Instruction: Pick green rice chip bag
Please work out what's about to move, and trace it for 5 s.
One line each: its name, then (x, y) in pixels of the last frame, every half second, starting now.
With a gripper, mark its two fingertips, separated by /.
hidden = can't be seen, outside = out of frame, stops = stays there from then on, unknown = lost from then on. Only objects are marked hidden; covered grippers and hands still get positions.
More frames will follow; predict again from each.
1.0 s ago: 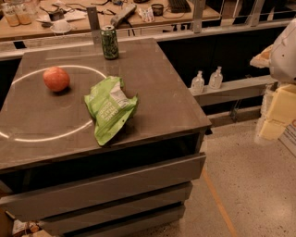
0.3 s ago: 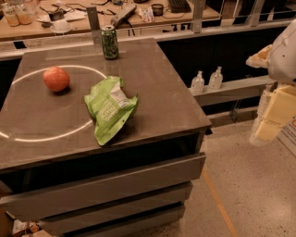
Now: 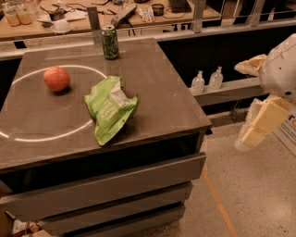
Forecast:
green rice chip bag: (110, 109) (110, 109) (110, 109) (110, 109) (110, 109) (109, 109) (107, 108) (106, 107) (104, 103) (99, 91) (96, 77)
robot gripper with yellow fingers: (240, 147)/(236, 68) (193, 144)/(205, 69) (166, 139)/(187, 69) (147, 133)/(174, 69) (129, 127)/(161, 69) (118, 126)/(146, 78) (108, 124)/(131, 88) (101, 120)/(119, 95) (101, 111)/(116, 94) (99, 97)/(112, 82) (97, 84)/(110, 69)

